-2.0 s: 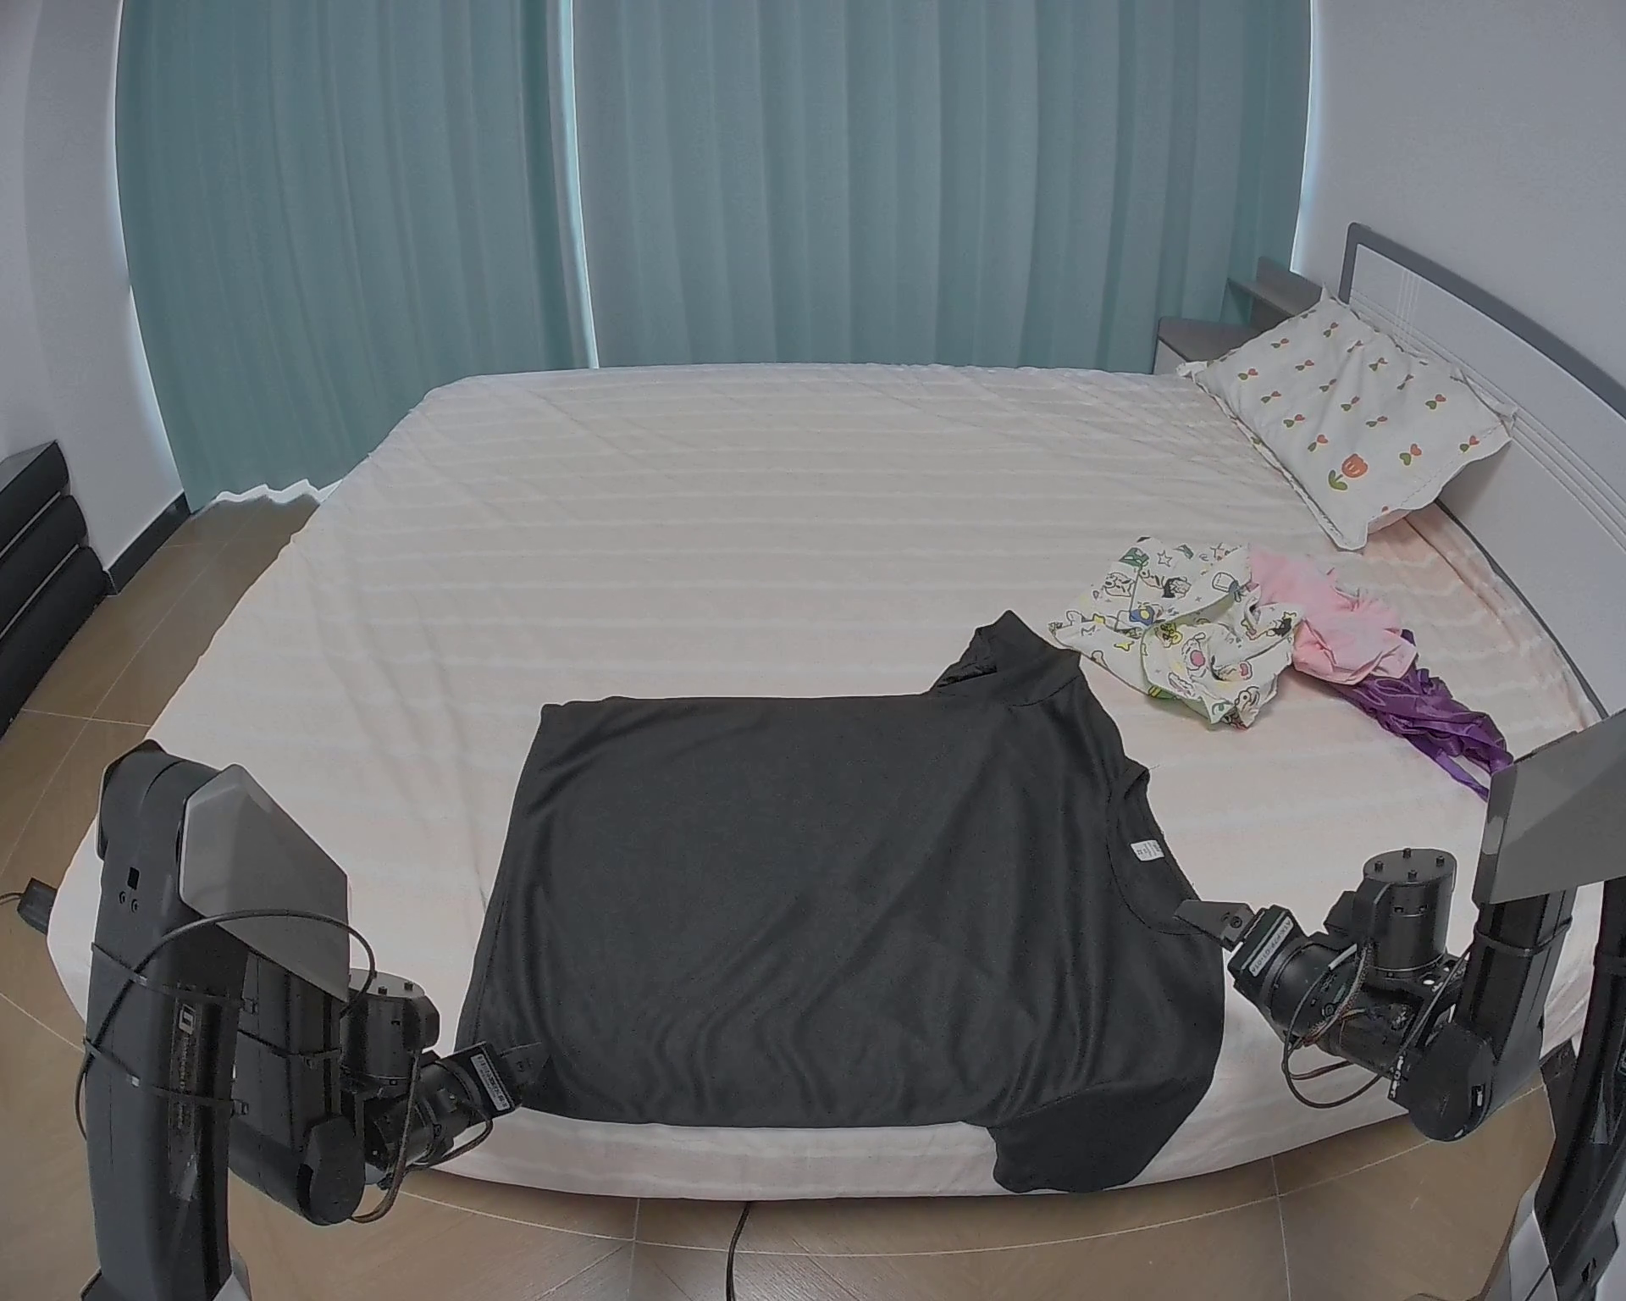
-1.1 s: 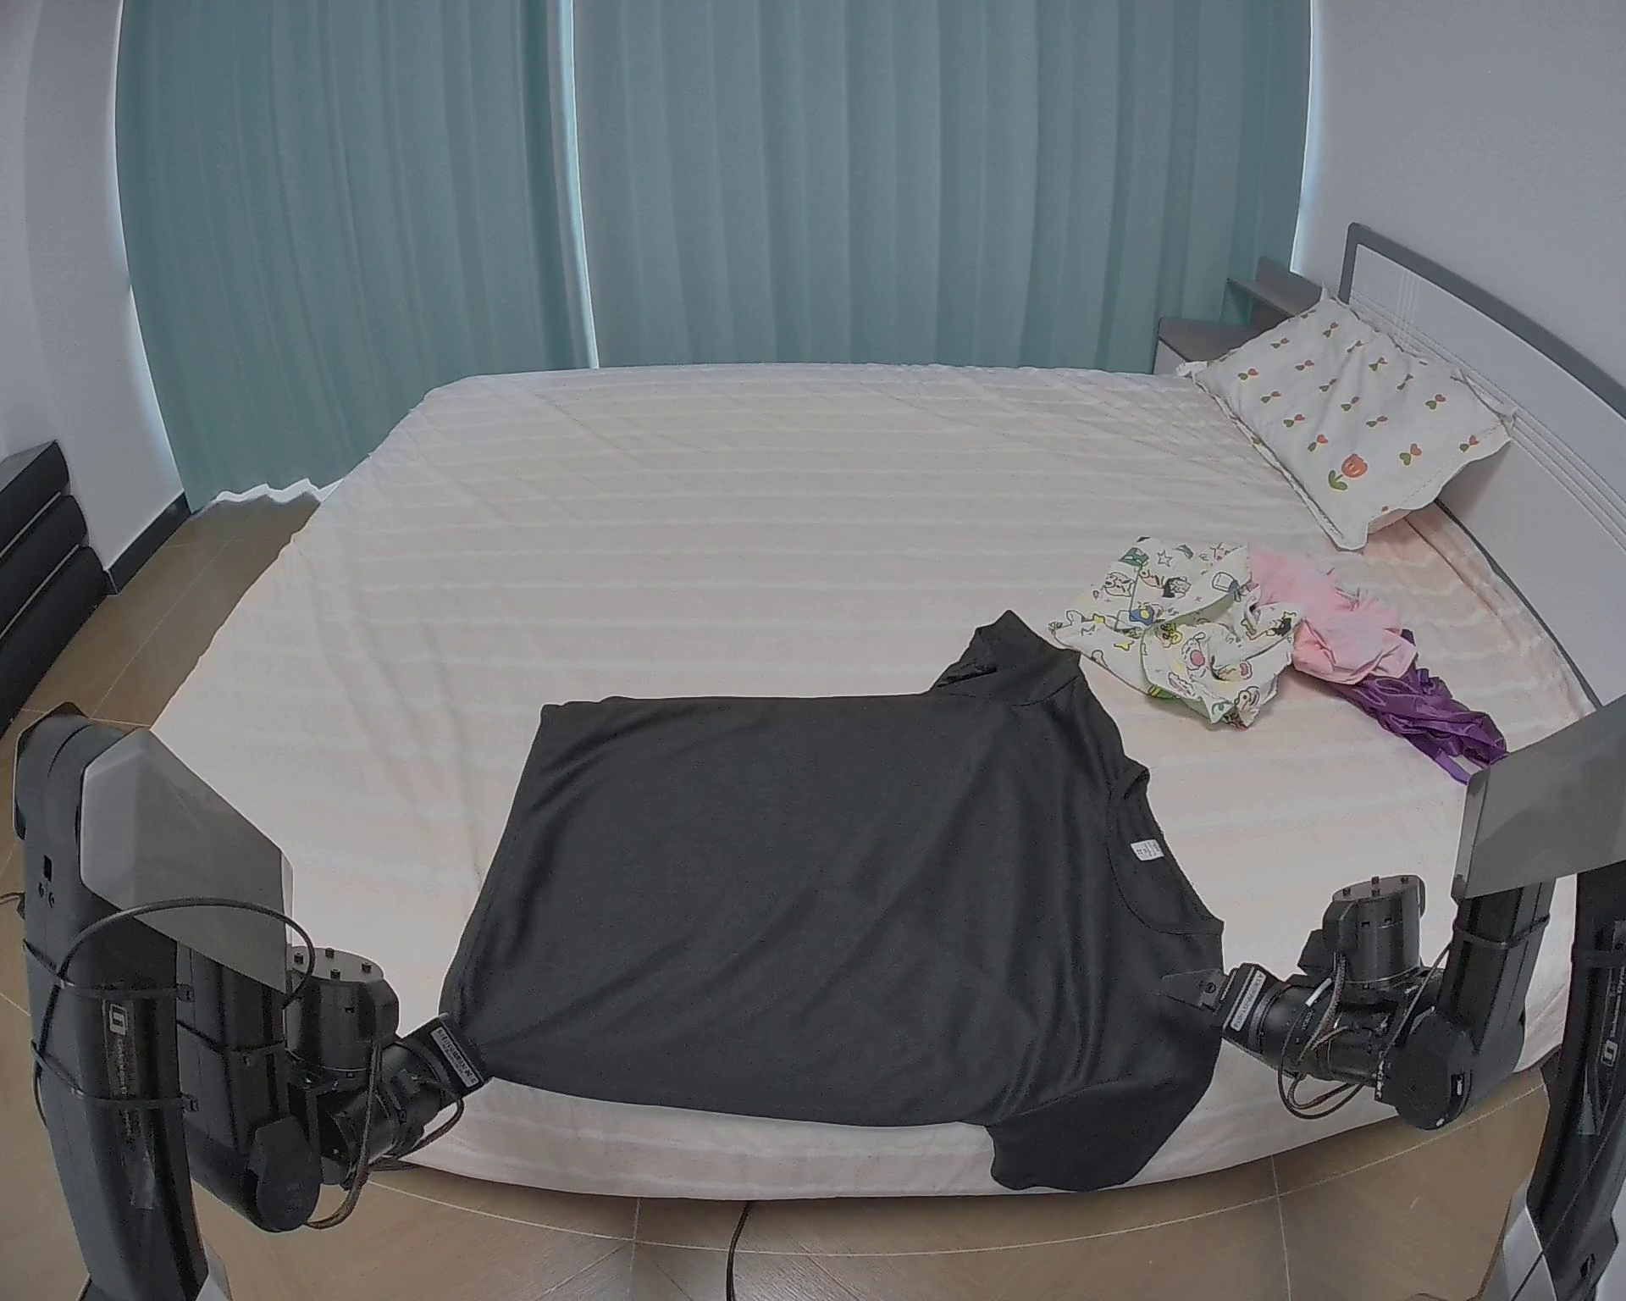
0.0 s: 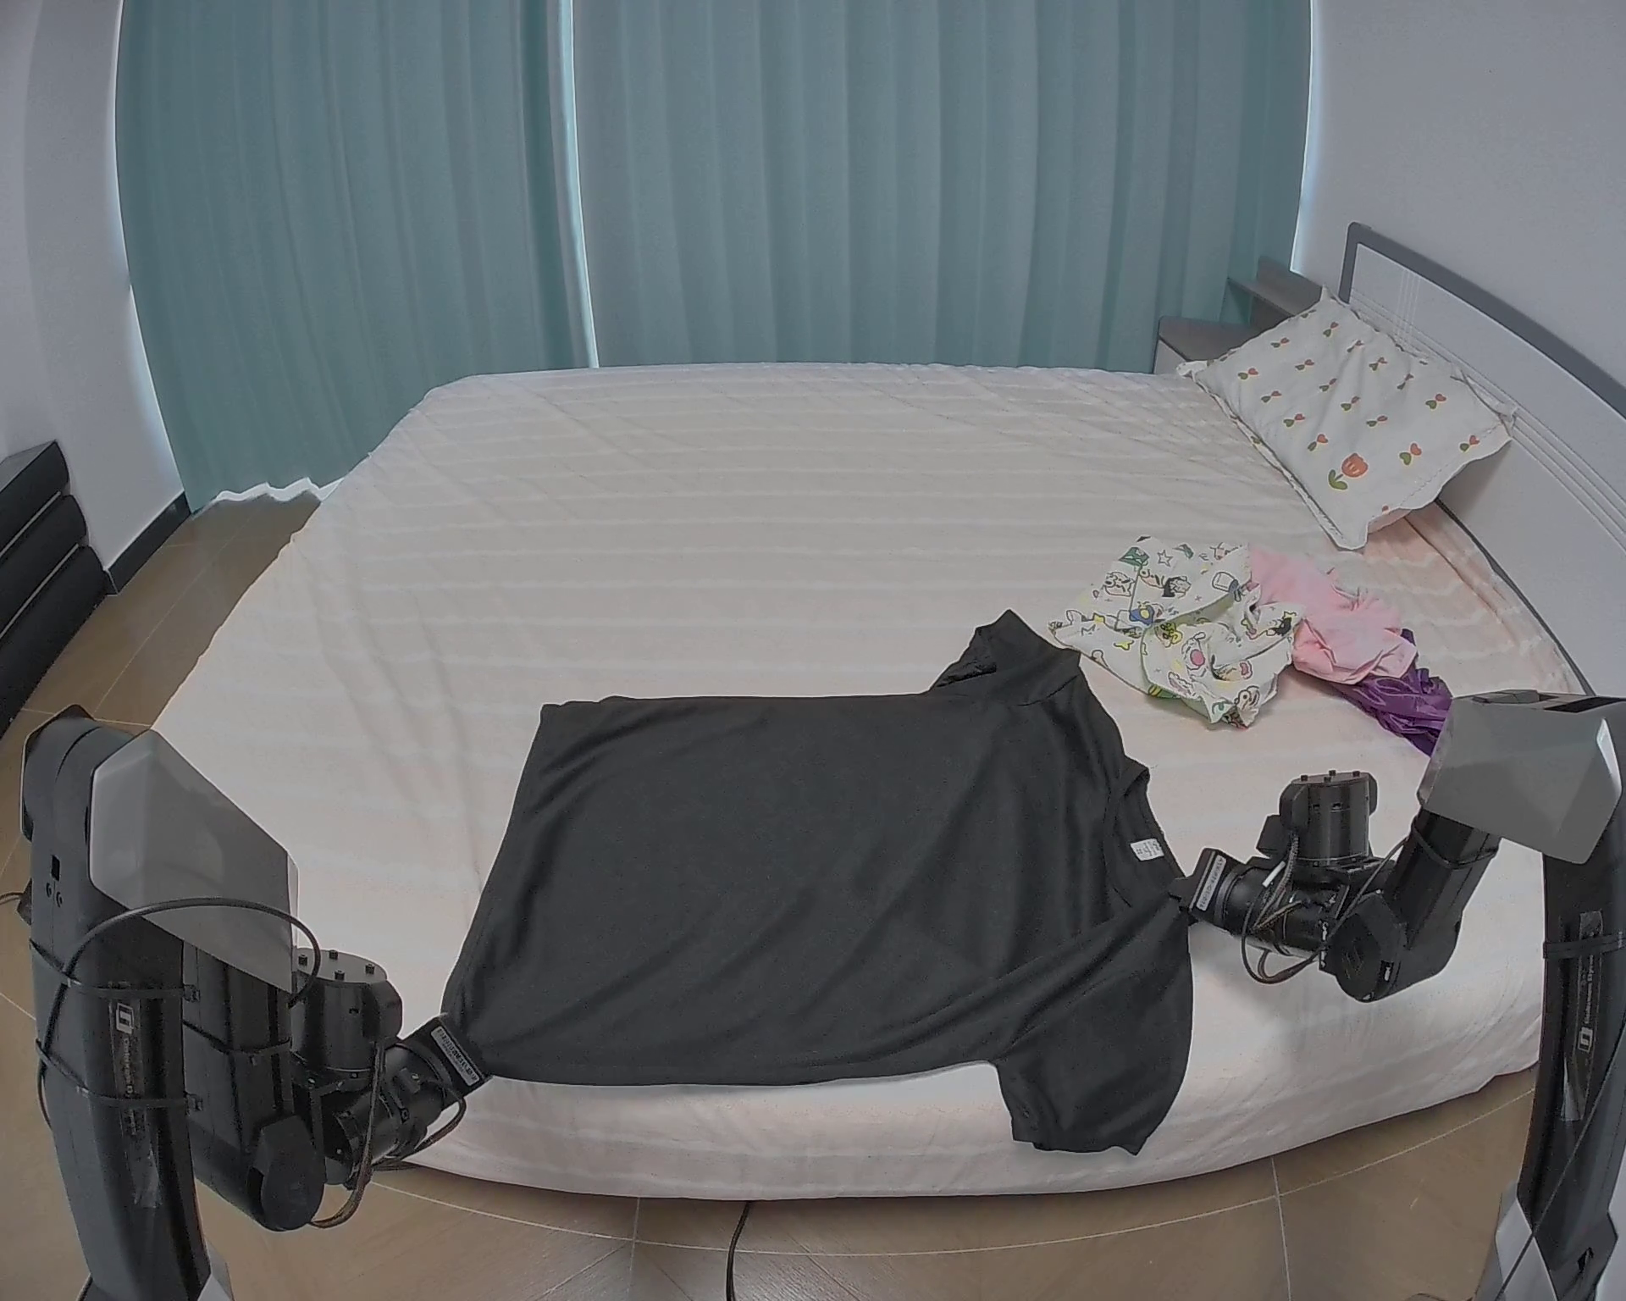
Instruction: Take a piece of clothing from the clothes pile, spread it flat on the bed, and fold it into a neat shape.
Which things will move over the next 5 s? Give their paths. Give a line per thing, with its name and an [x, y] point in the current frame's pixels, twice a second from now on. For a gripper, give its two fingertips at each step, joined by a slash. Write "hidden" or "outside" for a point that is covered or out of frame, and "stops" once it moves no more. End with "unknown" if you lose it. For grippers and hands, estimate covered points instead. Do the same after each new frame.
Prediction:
robot's left gripper: [463, 1052]/[467, 1049] [467, 1053]/[472, 1049] [468, 1056]/[472, 1053] [466, 1052]/[471, 1049] [465, 1053]/[470, 1050] [467, 1053]/[472, 1050] [466, 1053]/[471, 1050] [466, 1051]/[471, 1048] [465, 1053]/[470, 1049] [449, 1046]/[454, 1043] [427, 1092]/[433, 1090]
robot's right gripper: [1177, 885]/[1182, 887] [1141, 848]/[1204, 882] [1154, 917]/[1221, 955] [1136, 956]/[1170, 968] [1153, 895]/[1158, 896] [1146, 905]/[1220, 939] [1113, 1013]/[1198, 1036] [1083, 1026]/[1172, 1045] [1159, 1065]/[1164, 1066] [1226, 1077]/[1231, 1078] [1262, 1089]/[1267, 1090]

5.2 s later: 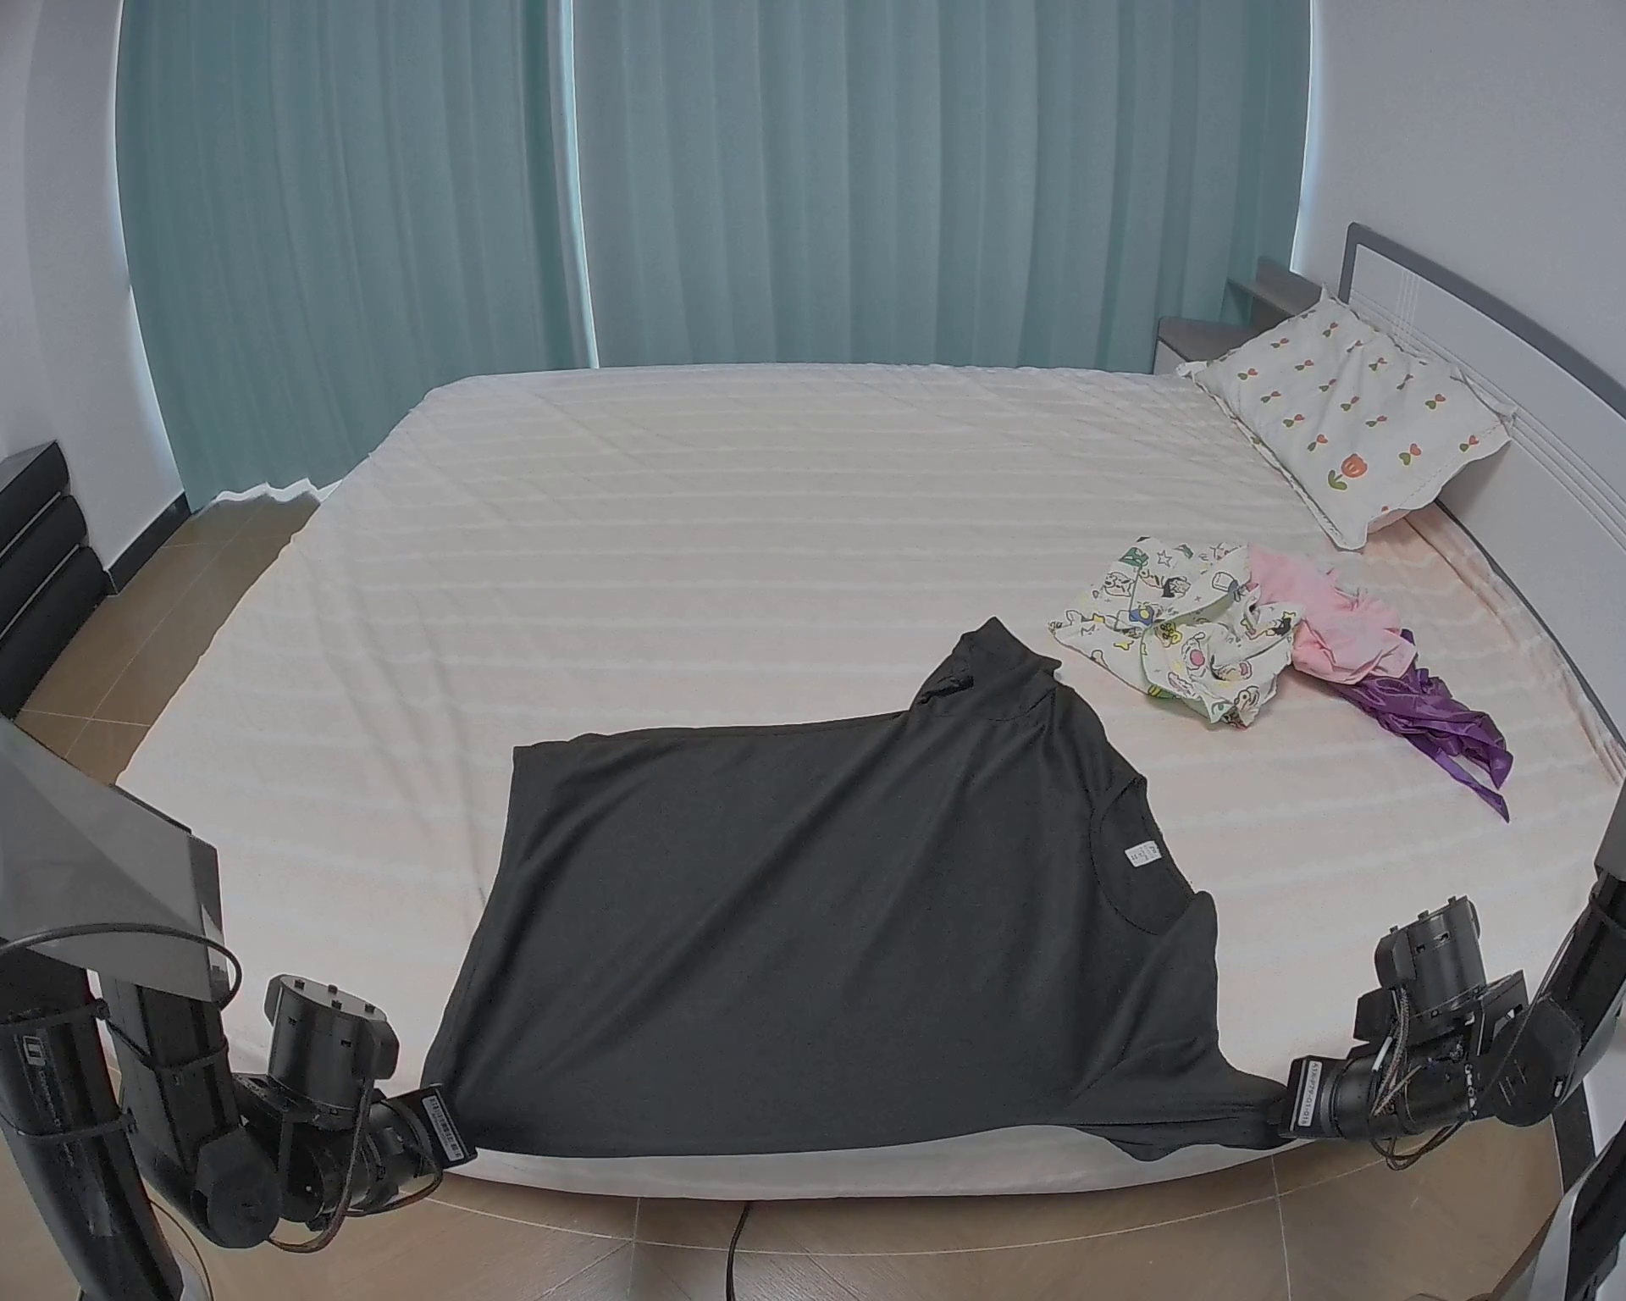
black T-shirt: [844, 933] [836, 943] [846, 913] [857, 883] [859, 883] [859, 909] stops
robot's left gripper: [433, 1123]/[440, 1122] [445, 1148]/[451, 1146] [440, 1049]/[445, 1046] [432, 1012]/[437, 1009] [437, 1013]/[442, 1009] [443, 1008]/[448, 1004] [460, 993]/[465, 989] [479, 962]/[483, 959] [493, 948]/[498, 945] [461, 972]/[532, 903] [440, 976]/[499, 895]
robot's right gripper: [1276, 1109]/[1281, 1110] [1285, 1067]/[1290, 1068] [1258, 916]/[1263, 918] [1232, 867]/[1237, 869] [1229, 857]/[1234, 860] [1229, 846]/[1234, 848] [1214, 857]/[1218, 859] [1195, 851]/[1200, 853] [1182, 851]/[1187, 854] [1142, 827]/[1213, 887] [1131, 835]/[1188, 913]

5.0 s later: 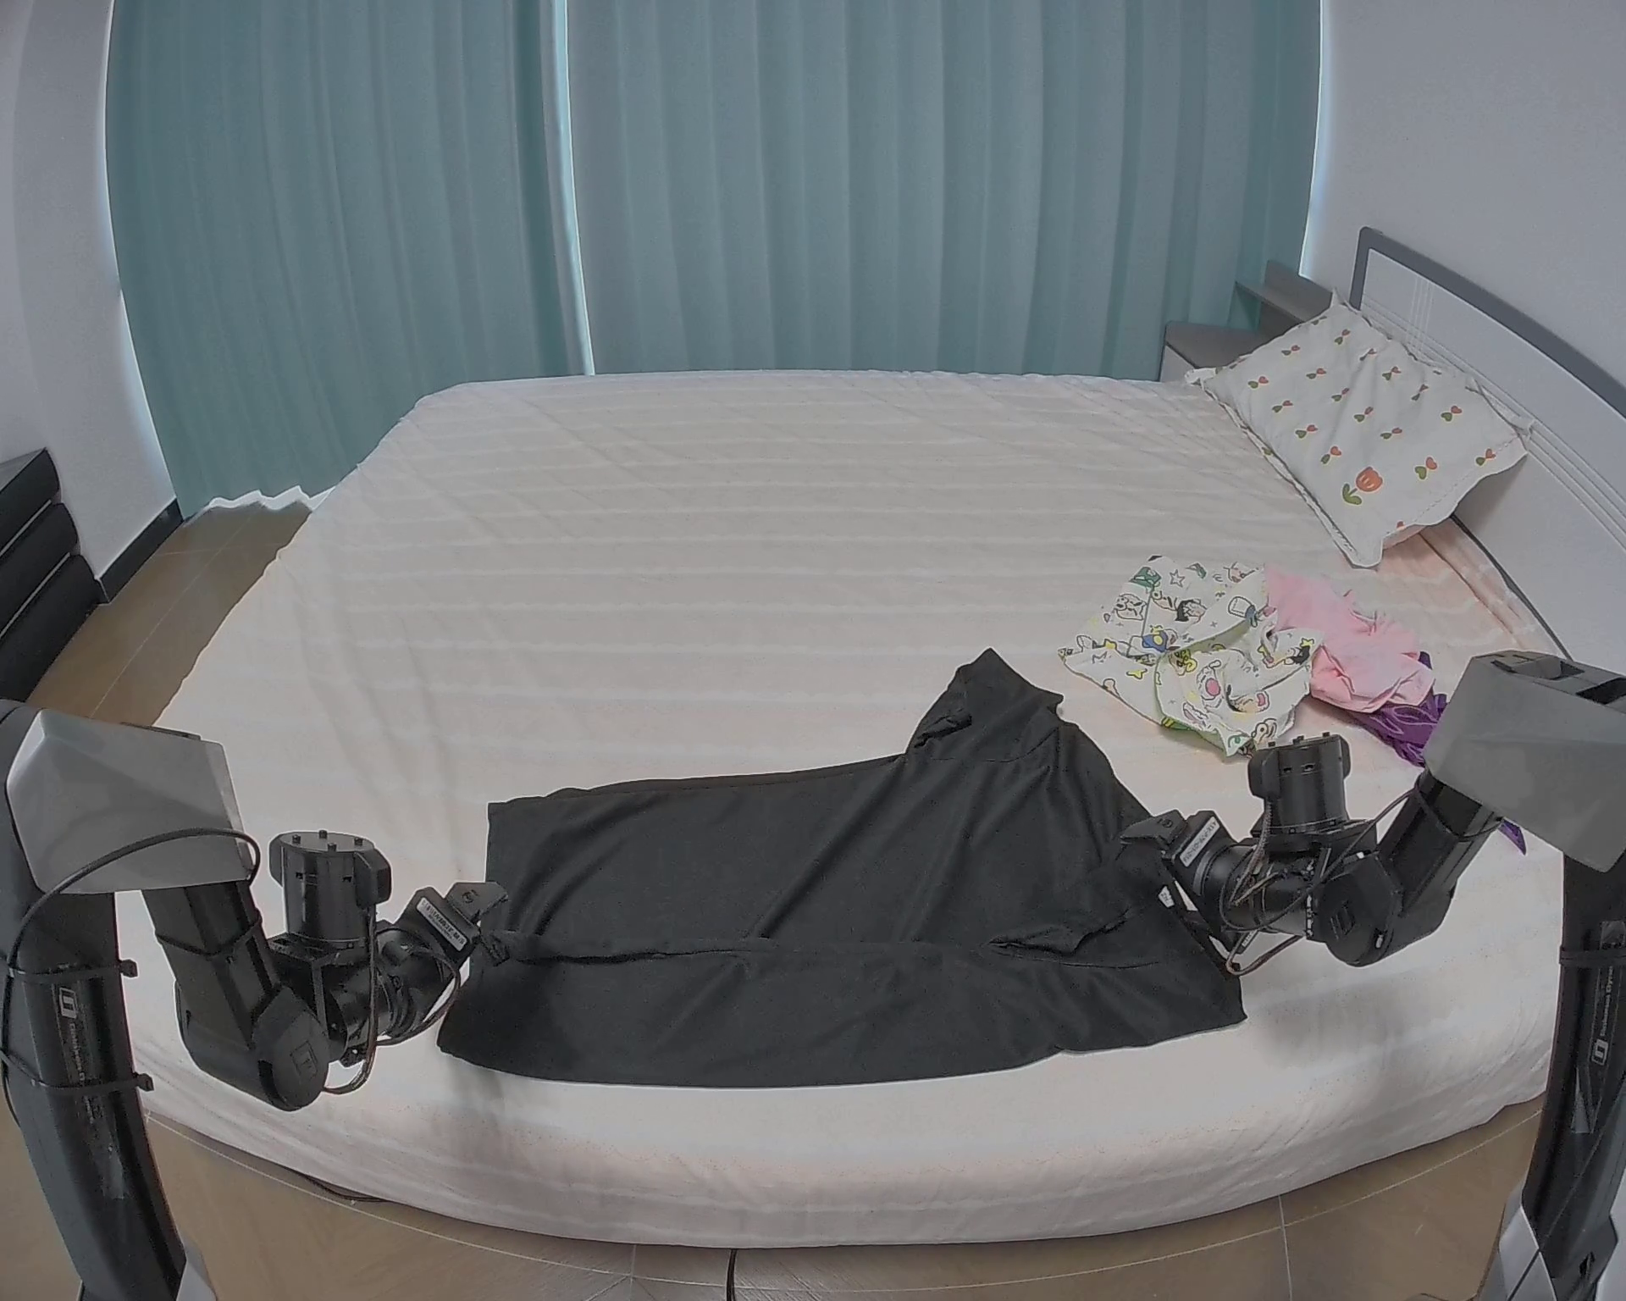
robot's right gripper: [1131, 835]/[1188, 913] [1109, 827]/[1167, 900] [1093, 836]/[1155, 898] [1135, 880]/[1139, 884] [1155, 878]/[1159, 882] [1186, 925]/[1190, 928] [1175, 973]/[1241, 992] [1126, 914]/[1215, 949] [1101, 906]/[1179, 951] [1162, 927]/[1166, 930] [1170, 899]/[1191, 912]

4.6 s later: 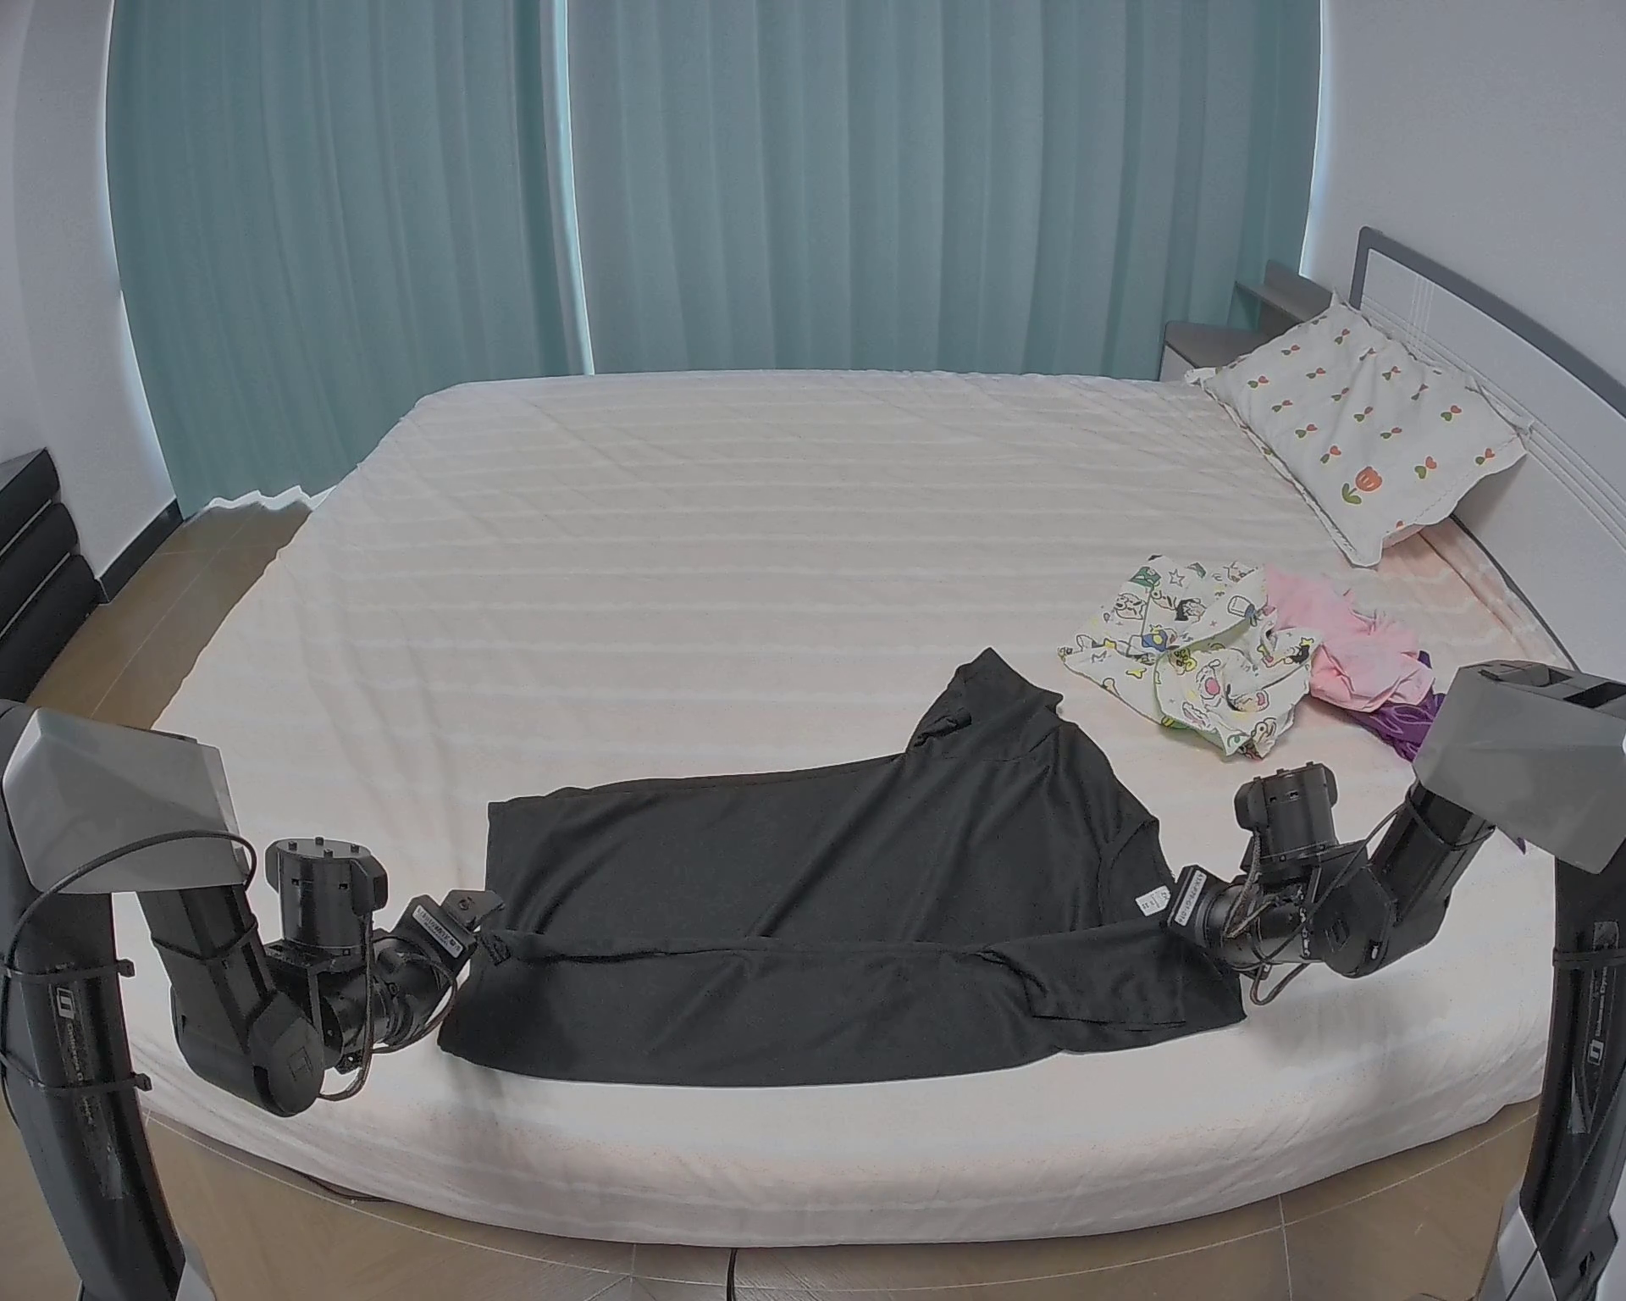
robot's left gripper: [439, 987]/[496, 904] [443, 988]/[501, 906] [457, 985]/[518, 904] [507, 965]/[581, 894] [493, 934]/[563, 862] [435, 908]/[490, 826] [419, 976]/[494, 925] [446, 1016]/[521, 985] [454, 1056]/[460, 1054] [430, 1068]/[475, 1057] [394, 1001]/[474, 952]
robot's right gripper: [1170, 923]/[1174, 926] [1155, 885]/[1207, 918] [1154, 875]/[1230, 927] stops

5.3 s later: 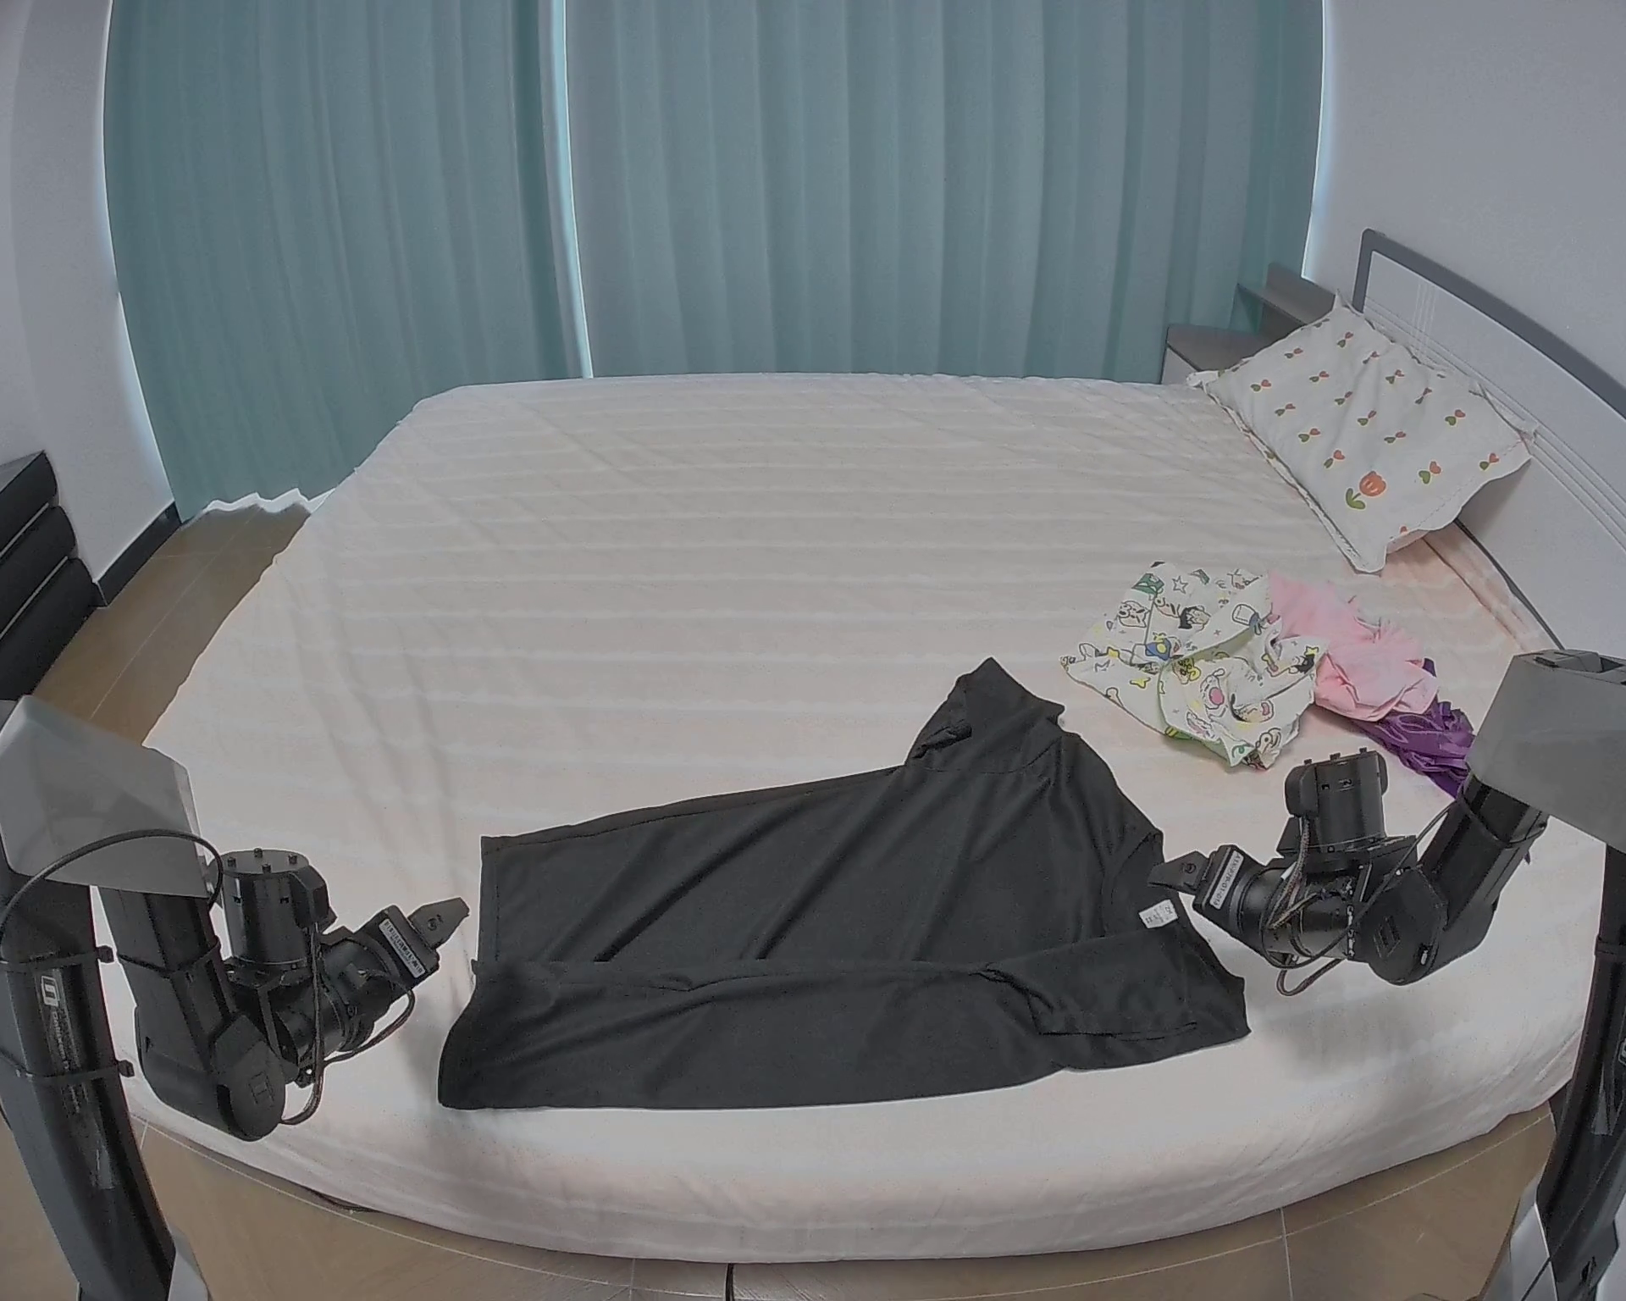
black T-shirt: [856, 933] [861, 1011] [864, 1029] [864, 1029] [846, 1016] [846, 1018] [845, 1002] [843, 961] [841, 924] stops
robot's left gripper: [386, 965]/[461, 908] [397, 944]/[470, 885] [443, 936]/[521, 892] [474, 923]/[493, 913] [441, 865]/[447, 862] [429, 881]/[461, 861] [380, 943]/[454, 886] [364, 996]/[433, 929] [390, 1031]/[453, 960] stops
robot's right gripper: [1156, 875]/[1233, 928] [1154, 875]/[1231, 927] [1151, 882]/[1228, 933] [1150, 883]/[1228, 935] [1151, 882]/[1229, 933] [1151, 883]/[1228, 934] [1148, 869]/[1226, 921] [1122, 952]/[1199, 1018] [1107, 959]/[1180, 1030] [1099, 953]/[1170, 1023] [1148, 992]/[1152, 995]

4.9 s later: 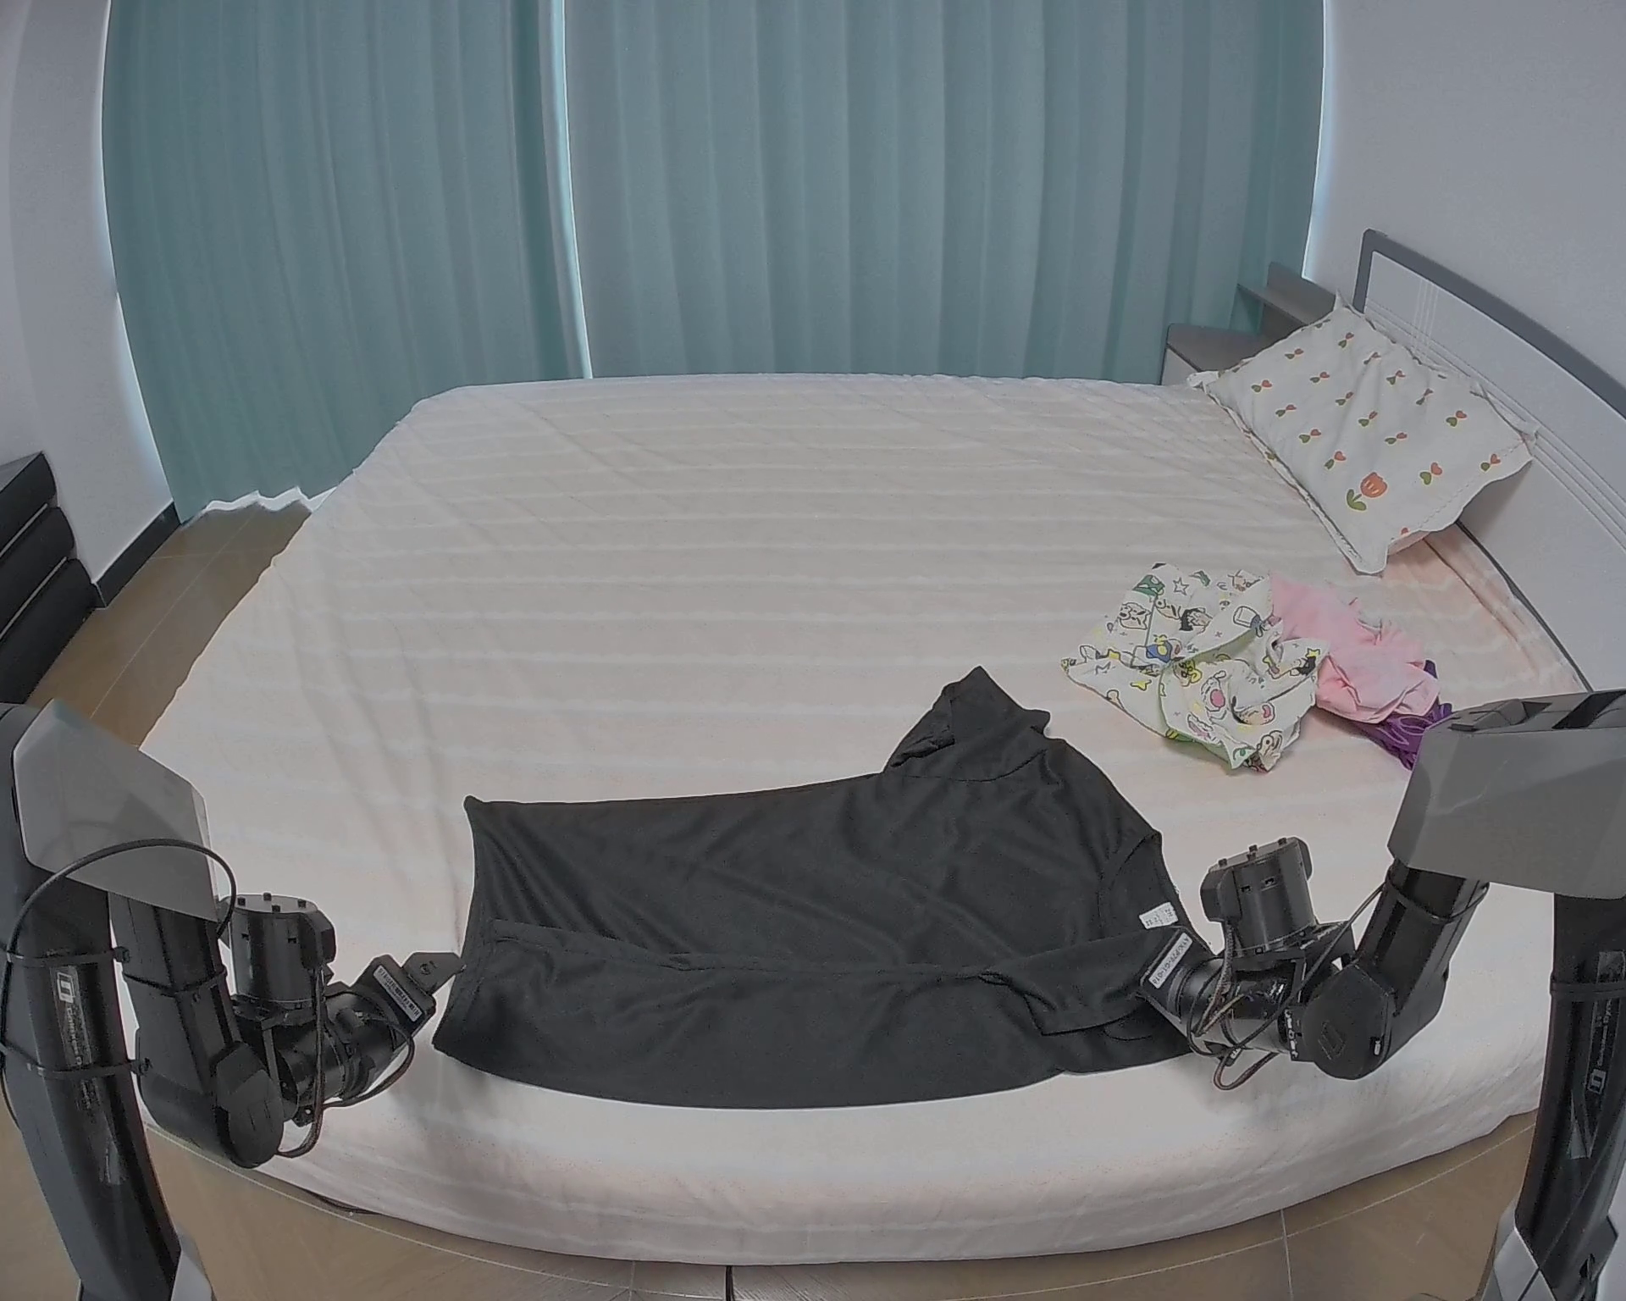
robot's left gripper: [392, 1035]/[455, 963] [391, 1036]/[454, 964] [392, 1037]/[455, 965] [392, 1038]/[454, 966] [392, 1037]/[455, 965] [392, 1036]/[455, 964] [392, 1035]/[455, 963] [393, 1039]/[455, 967] [417, 1051]/[486, 985] [438, 1051]/[457, 1037] [438, 1081]/[443, 1077]
robot's right gripper: [1143, 984]/[1152, 993] [1155, 972]/[1159, 976] [1160, 912]/[1164, 917] [1179, 945]/[1185, 950] [1149, 953]/[1237, 1008] [1104, 927]/[1187, 963] [1130, 949]/[1165, 963] [1162, 930]/[1167, 932] [1138, 904]/[1212, 949] [1154, 895]/[1226, 944] [1155, 898]/[1228, 947]

